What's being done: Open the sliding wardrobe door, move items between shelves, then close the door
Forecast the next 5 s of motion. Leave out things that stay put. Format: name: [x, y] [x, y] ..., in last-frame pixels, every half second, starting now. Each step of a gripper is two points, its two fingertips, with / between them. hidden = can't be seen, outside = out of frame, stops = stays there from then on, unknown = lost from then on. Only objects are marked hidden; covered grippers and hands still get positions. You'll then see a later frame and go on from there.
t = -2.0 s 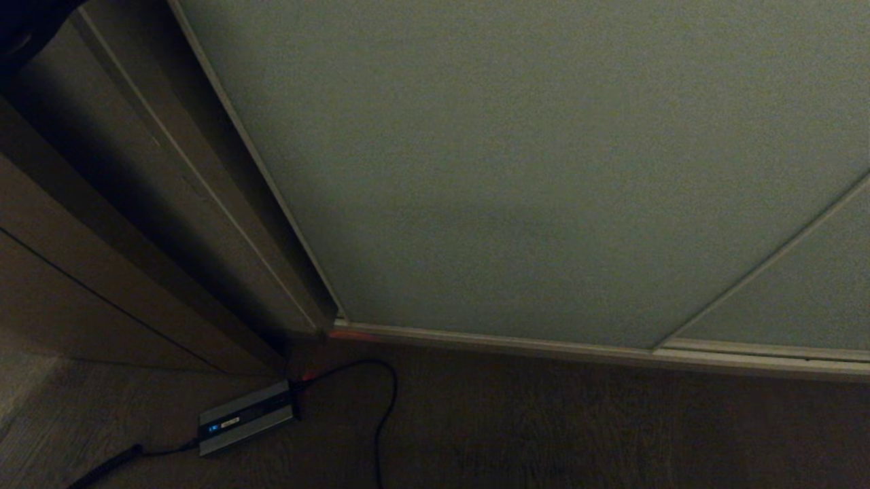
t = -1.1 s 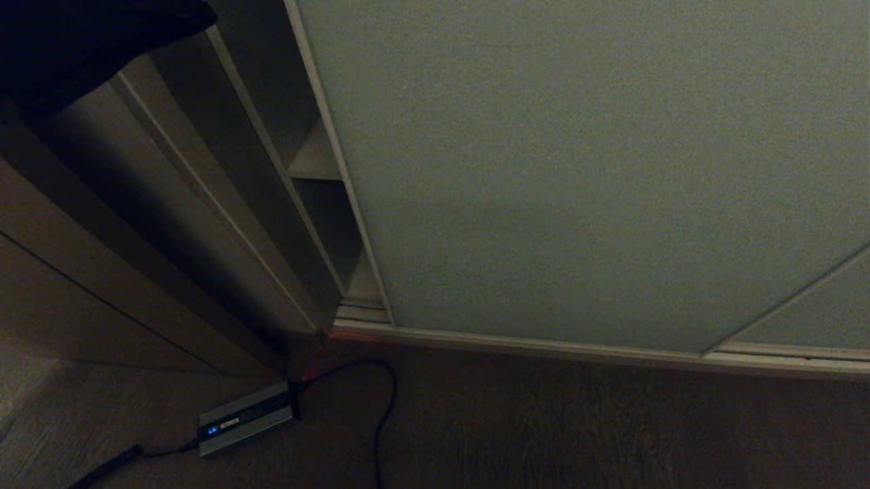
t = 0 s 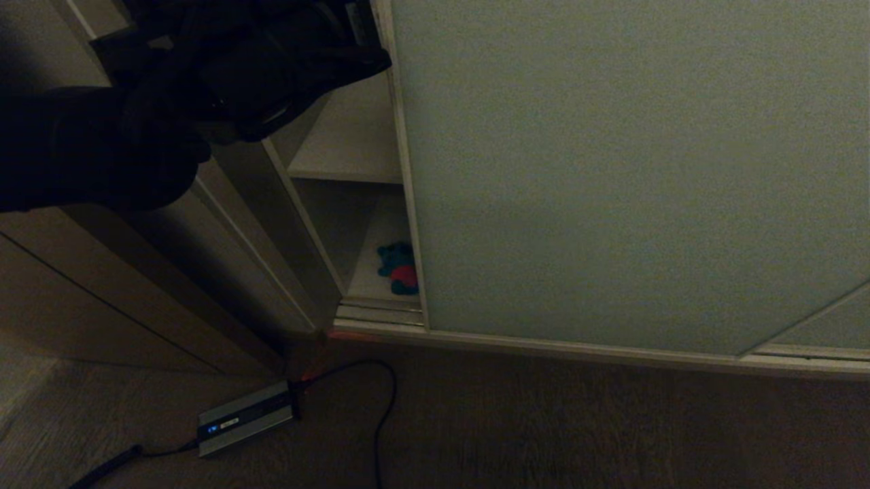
pale green sliding wardrobe door: [628, 167] [657, 171] [688, 179] [723, 191] [753, 206] [773, 227] [782, 244] [786, 258] [790, 271] stops
robot's left gripper: [363, 10]/[365, 10] [431, 19]/[432, 19] [503, 22]/[505, 22] [517, 9]/[519, 9] [331, 35]/[332, 35] [64, 272]/[65, 272] [20, 476]/[21, 477] outside outside stops

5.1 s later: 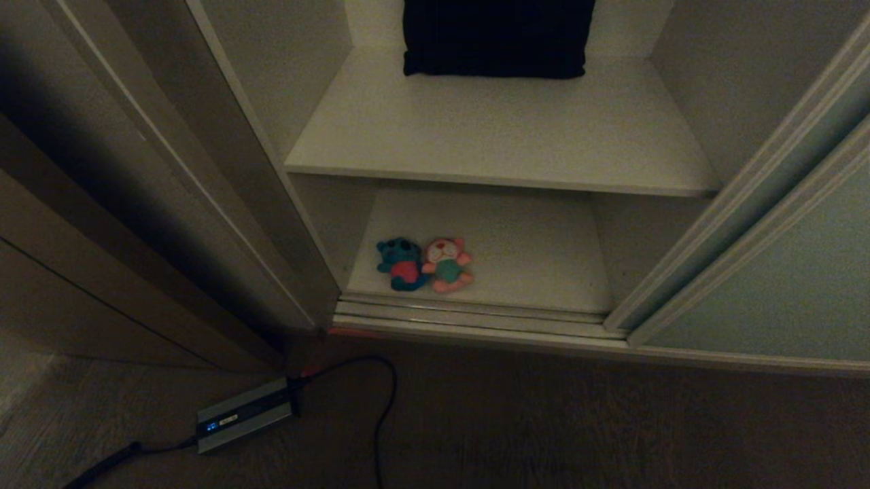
pale green sliding wardrobe door: [794, 274] [797, 273] [800, 271] [803, 268] [806, 259] [808, 250] stops
blue plush koala with red belly: [401, 264] [398, 240] [395, 217] [390, 190] [383, 161] [375, 131] [370, 117] stops
robot's left gripper: outside outside outside outside outside outside outside outside [27, 409]/[28, 409] [224, 299]/[225, 299] [342, 221]/[343, 220]

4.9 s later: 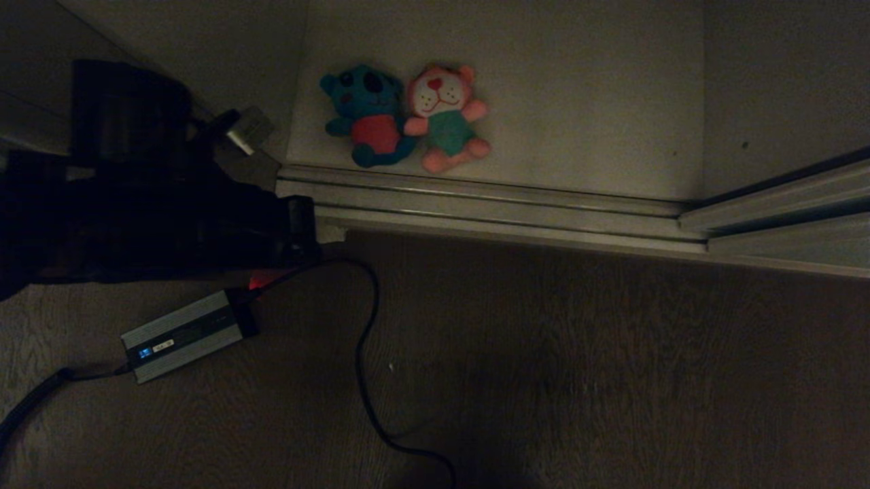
blue plush koala with red belly: [370, 115] [370, 115] [370, 115] [370, 115] [366, 115] [362, 115] [357, 114] [347, 117] [337, 120] [284, 195] [190, 302]
robot's left gripper: [333, 226]/[334, 226] [353, 194]/[363, 192] [327, 172]/[370, 163] [336, 164]/[387, 151] [326, 142]/[378, 126] [340, 146]/[376, 134] [349, 135]/[355, 134] [348, 143]/[354, 142] [321, 145]/[329, 143] [263, 219]/[272, 219] [150, 333]/[158, 335]

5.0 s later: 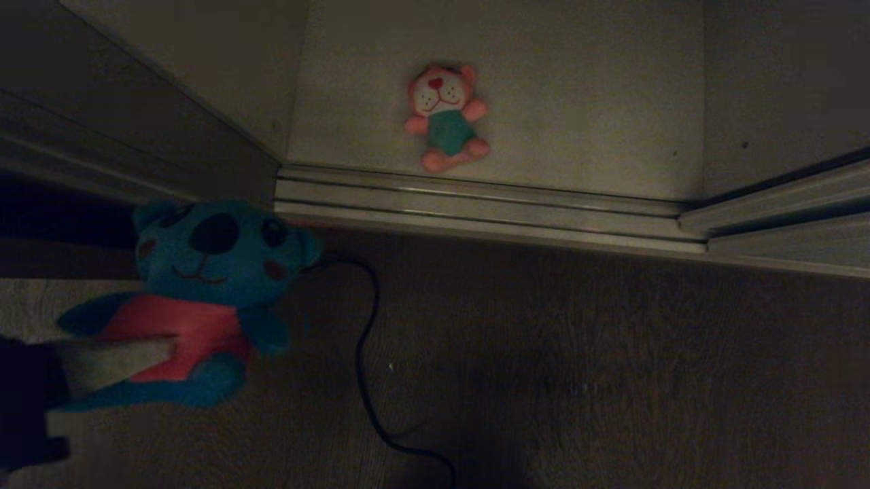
pale green sliding wardrobe door: [807, 246] [807, 246] [807, 246] [807, 246] [807, 246] [807, 246] [807, 246] [807, 246] [807, 252] [807, 260] [803, 268]
blue plush koala with red belly: [190, 302] [84, 397] [42, 467] [67, 473] stops
robot's left gripper: [150, 333]/[158, 335] outside outside outside outside stops

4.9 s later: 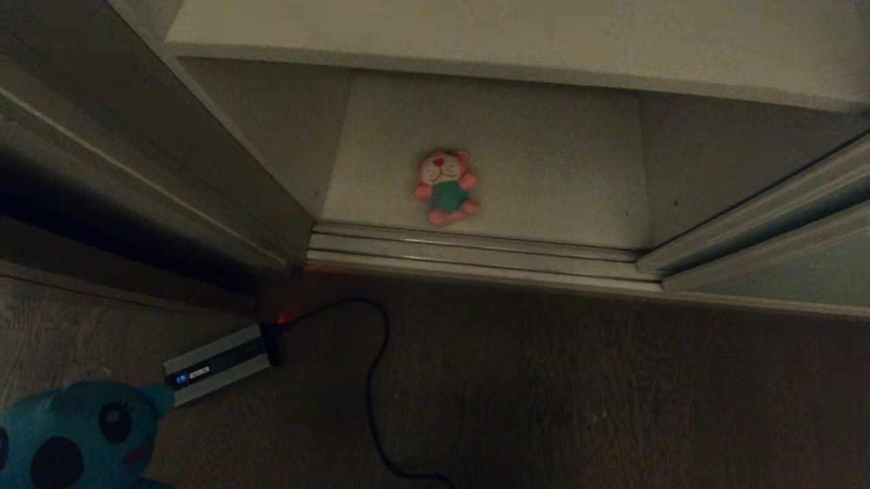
pale green sliding wardrobe door: [803, 268] [800, 274] [796, 275] [794, 276] [793, 277] [793, 283] [795, 315] [798, 352] stops
blue plush koala with red belly: [71, 469] [71, 469] [71, 469] [71, 469] [71, 469] [71, 469] [71, 469] [68, 447] [54, 337] [40, 228] [125, 117]
robot's left gripper: outside outside outside outside outside outside outside outside outside outside [30, 141]/[33, 145]

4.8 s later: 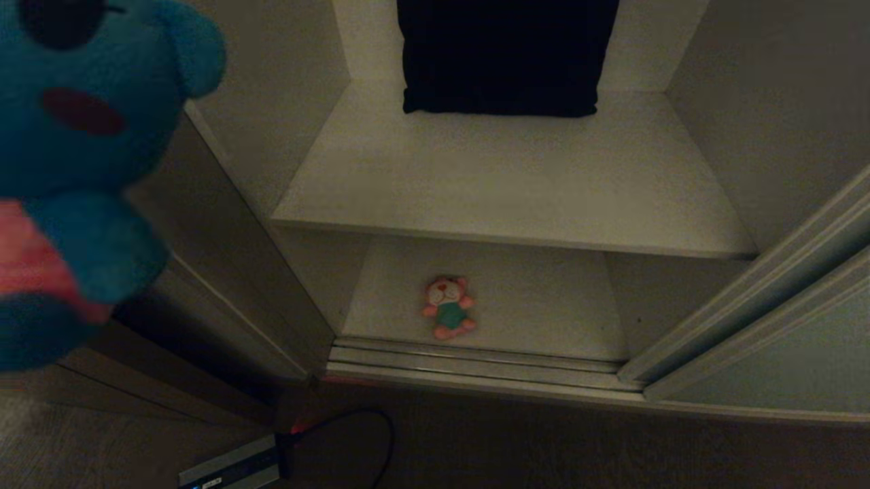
blue plush koala with red belly: [65, 156] [214, 58] [363, 73] [396, 121] [410, 140] stops
robot's left gripper: outside [169, 69]/[174, 68] [330, 95]/[336, 94] [382, 151]/[389, 149] [396, 158]/[402, 157] [391, 156]/[396, 155] [372, 147]/[405, 143] [350, 88]/[400, 78] [359, 101]/[361, 101] [208, 209]/[209, 210] outside

